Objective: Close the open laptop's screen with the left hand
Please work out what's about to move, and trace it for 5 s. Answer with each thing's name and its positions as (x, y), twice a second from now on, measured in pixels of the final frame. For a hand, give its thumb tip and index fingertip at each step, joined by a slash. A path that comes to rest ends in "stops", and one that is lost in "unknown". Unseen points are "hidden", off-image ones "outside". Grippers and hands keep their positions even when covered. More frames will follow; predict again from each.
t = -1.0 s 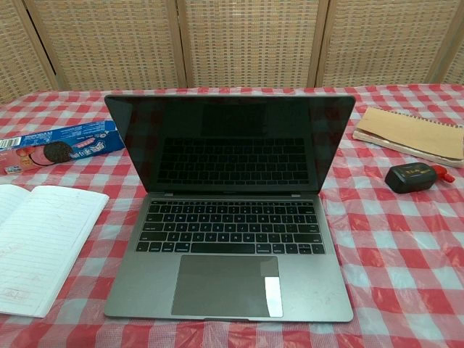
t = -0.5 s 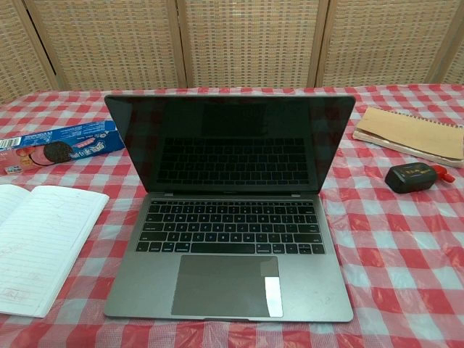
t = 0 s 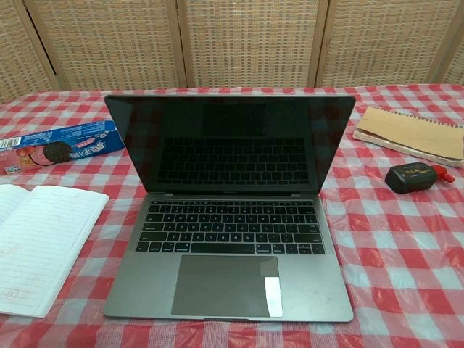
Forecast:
grey laptop: (229, 208) (229, 208) (229, 208) (229, 208) (229, 208) (229, 210) (229, 222) (229, 242) (228, 256) stops
left robot hand: outside outside (56, 9)/(80, 0) (59, 1)/(143, 7) (147, 36)/(200, 67) (189, 54)/(227, 95) (203, 71)/(233, 124) (198, 108)/(225, 162) (197, 145)/(222, 199) (197, 187)/(219, 239) (196, 233)/(212, 281)

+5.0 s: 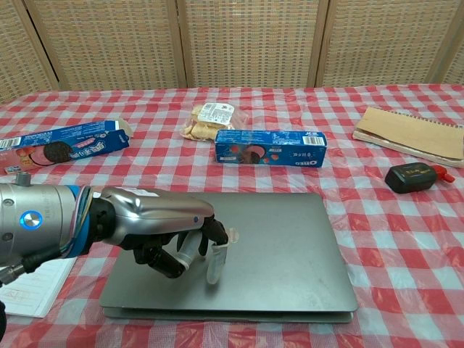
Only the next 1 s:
left robot hand: (196, 233)/(212, 281) (188, 242)/(205, 288) (179, 184)/(225, 120)

